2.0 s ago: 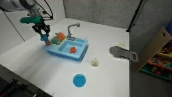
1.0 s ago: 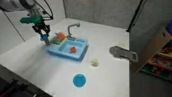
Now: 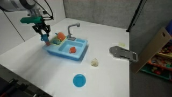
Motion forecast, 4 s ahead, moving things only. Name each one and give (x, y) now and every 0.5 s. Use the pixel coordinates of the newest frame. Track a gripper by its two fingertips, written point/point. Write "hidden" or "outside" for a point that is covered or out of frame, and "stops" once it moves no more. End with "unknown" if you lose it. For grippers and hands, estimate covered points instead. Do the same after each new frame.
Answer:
gripper: (49, 37)/(43, 37) (50, 36)/(42, 36) (50, 35)/(41, 35) (49, 33)/(40, 33) (47, 31)/(37, 31) (47, 31)/(37, 30) (45, 29)/(35, 27) (37, 23)/(26, 21) (28, 12)/(16, 9)

